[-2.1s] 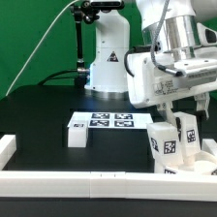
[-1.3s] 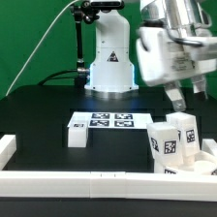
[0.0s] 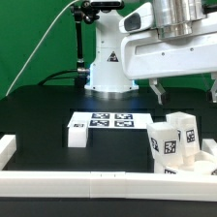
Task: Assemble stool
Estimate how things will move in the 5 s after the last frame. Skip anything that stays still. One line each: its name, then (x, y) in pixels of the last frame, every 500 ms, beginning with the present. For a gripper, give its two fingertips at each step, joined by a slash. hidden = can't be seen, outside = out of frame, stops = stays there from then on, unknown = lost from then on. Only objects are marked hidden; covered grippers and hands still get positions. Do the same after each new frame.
white tagged stool leg: (165, 145) (165, 145) (165, 145) (165, 145) (165, 145) (165, 145) (164, 145) (162, 145) (159, 144) (155, 142) (155, 141)
round white stool seat: (187, 166) (187, 166) (187, 166) (187, 166) (187, 166) (187, 166) (186, 166) (184, 165) (182, 164) (178, 164) (178, 164)
gripper: (169, 103)/(209, 101) (163, 105)/(205, 100) (175, 107)/(214, 102) (175, 109)/(213, 104) (179, 113)/(214, 109) (175, 121)/(208, 116) (177, 123)/(194, 120) (173, 121)/(193, 120) (175, 120)/(196, 121) (171, 114)/(203, 116) (132, 91)/(171, 91)

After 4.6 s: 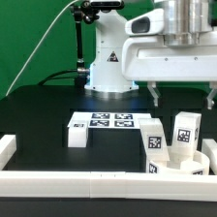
gripper: (169, 109)/(202, 111) (131, 91)/(170, 91) (98, 100)/(136, 100) (63, 116)/(99, 117) (64, 126)/(100, 129) (65, 127)/(101, 127) (59, 128)/(93, 127) (56, 126)/(90, 126) (58, 129)/(90, 130) (59, 135)/(90, 137) (68, 136)/(84, 137)

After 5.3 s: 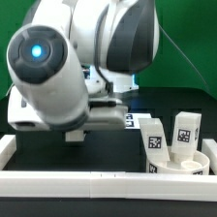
white tagged stool leg: (76, 129) (78, 118) (81, 107) (81, 104) (84, 100) (95, 102) (116, 103) (142, 106) (177, 107) (191, 112) (197, 118)
gripper: (66, 130)/(83, 129) (68, 115)/(85, 114) (71, 109)/(91, 108) (70, 106)/(90, 105) (68, 98)/(89, 98) (91, 93)/(114, 92) (106, 95)/(130, 94) (123, 97)/(148, 96) (173, 100)/(198, 98) (175, 101)/(199, 100) (184, 106)/(207, 105)

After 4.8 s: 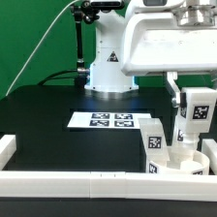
white tagged stool leg: (186, 136) (186, 136) (186, 136) (186, 136) (186, 136) (186, 136) (186, 136) (185, 135) (180, 137) stops
white tagged stool leg: (155, 141) (155, 141) (155, 141) (155, 141) (155, 141) (154, 141) (153, 140) (152, 140) (146, 141) (145, 142) (144, 142)
white tagged stool leg: (196, 115) (197, 123) (198, 127) (198, 131) (197, 134) (197, 137) (196, 140) (194, 143) (188, 144) (188, 145) (190, 146)
round white stool seat: (178, 164) (178, 164) (178, 164) (178, 164) (178, 164) (177, 164) (176, 163) (175, 162) (170, 164) stops
gripper: (184, 106)/(208, 105) (186, 113)/(208, 112) (187, 117)/(208, 117) (187, 123)/(208, 123) (187, 125)/(208, 125) (188, 126)/(209, 126) (187, 130)/(208, 129) (184, 135)/(205, 134) (178, 136)/(199, 136) stops

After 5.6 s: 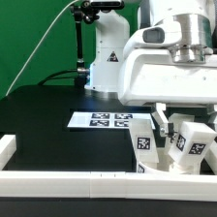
white tagged stool leg: (178, 137) (178, 137) (178, 137) (178, 137) (178, 137) (181, 138) (185, 138) (196, 139) (202, 139) (201, 138) (199, 138)
white tagged stool leg: (144, 142) (144, 142) (144, 142) (144, 142) (144, 142) (146, 142) (147, 141) (155, 139) (162, 140) (164, 142) (164, 143)
white tagged stool leg: (191, 147) (191, 147) (191, 147) (191, 147) (191, 147) (189, 147) (186, 147) (187, 146) (192, 145) (195, 144) (197, 143)
round white stool seat: (169, 165) (169, 165) (169, 165) (169, 165) (169, 165) (170, 165) (171, 165) (179, 165) (186, 165) stops
gripper: (172, 135)/(207, 135) (170, 132)/(211, 132) (176, 115)/outside (174, 122)/(215, 120) (176, 127)/(215, 123) (168, 132)/(204, 128) (176, 131)/(196, 129) (174, 130)/(197, 130) (190, 129)/(211, 129) (195, 128)/(210, 130) (202, 127)/(211, 129)

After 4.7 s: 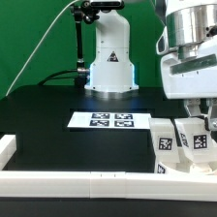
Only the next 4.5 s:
white tagged stool leg: (200, 138) (198, 137) (197, 137) (194, 137) stops
white tagged stool leg: (196, 143) (197, 143) (201, 144) stops
gripper: (200, 127)/(212, 129) (205, 127)/(210, 129) (215, 129)/(211, 131) outside/(209, 132) outside/(211, 102) (215, 105)/outside (200, 106)/outside (188, 108)/outside (187, 110)/outside (191, 113)/outside

